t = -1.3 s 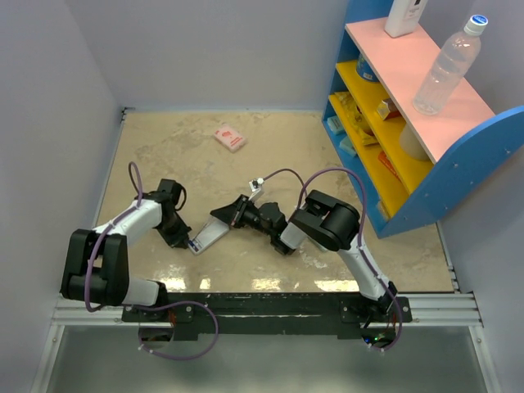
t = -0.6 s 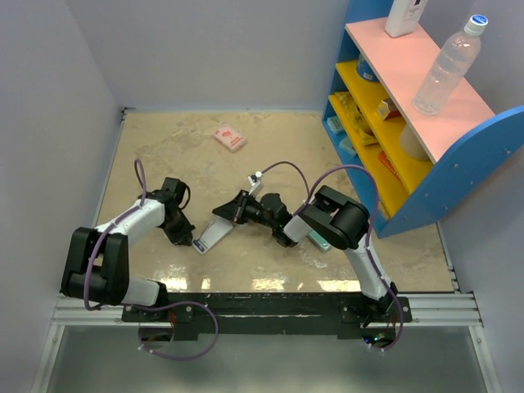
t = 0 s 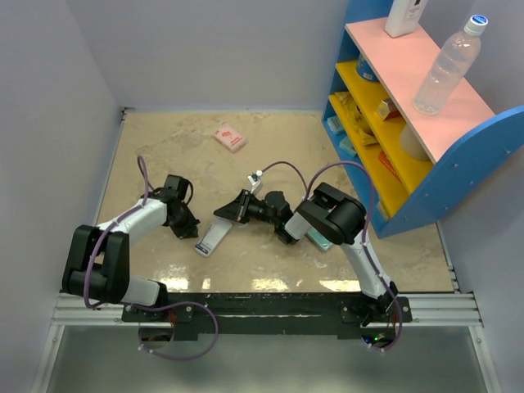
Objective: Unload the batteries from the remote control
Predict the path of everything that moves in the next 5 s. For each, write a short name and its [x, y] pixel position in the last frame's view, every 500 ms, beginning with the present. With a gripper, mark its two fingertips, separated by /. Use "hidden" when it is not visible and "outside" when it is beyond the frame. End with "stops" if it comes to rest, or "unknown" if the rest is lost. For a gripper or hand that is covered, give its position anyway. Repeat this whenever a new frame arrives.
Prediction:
thin clear-handled screwdriver: [210, 228] [210, 229] [214, 232] [220, 236] [226, 233] [225, 227] [216, 226] [213, 232] [209, 234] [207, 235] [202, 242]
small purple battery: [204, 247] [205, 248] [206, 251] [211, 253] [212, 251] [211, 251] [208, 251] [206, 251] [203, 251] [195, 259] [187, 278]
robot's right gripper: [215, 212]/[216, 212] [216, 213]/[216, 213] [219, 219]/[219, 219] [224, 223]/[224, 223] [232, 215]/[233, 216] [233, 208]/[233, 208] [221, 208]/[221, 208] [215, 218]/[216, 217] [212, 218]/[213, 218] [210, 216]/[211, 216] [207, 222]/[207, 221]

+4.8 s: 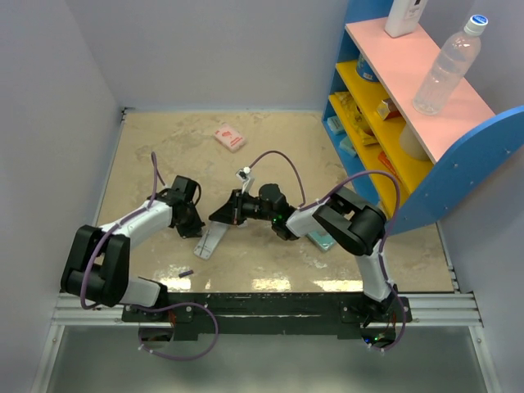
white remote control: [211, 239] [211, 239] [210, 239] [211, 238] [215, 233] [225, 225] [232, 221] stops
thin clear-handled screwdriver: [206, 235] [193, 256] [191, 270] [194, 264] [202, 237] [211, 219] [220, 214] [252, 218] [268, 221] [278, 224] [287, 226]
small purple battery: [186, 273] [189, 286] [190, 287] [192, 277] [197, 248] [206, 232] [211, 229] stops
robot's left gripper: [200, 234]/[200, 234] [189, 209]/[189, 209] [181, 207]/[181, 207] [178, 207]/[178, 207] [173, 208]/[173, 208] [174, 212]/[174, 212] [187, 208]/[187, 208] [195, 202]/[206, 200] [206, 198]/[222, 198] [207, 193]/[222, 194] [202, 181]/[221, 189]
robot's right gripper: [210, 217]/[211, 217] [191, 243]/[192, 242] [191, 253]/[192, 252] [196, 247]/[197, 246] [208, 219]/[209, 218] [218, 204]/[219, 204] [223, 198]/[225, 198] [253, 196]/[254, 196] [284, 208]/[286, 208] [286, 203]/[300, 203] [295, 191]/[321, 185]

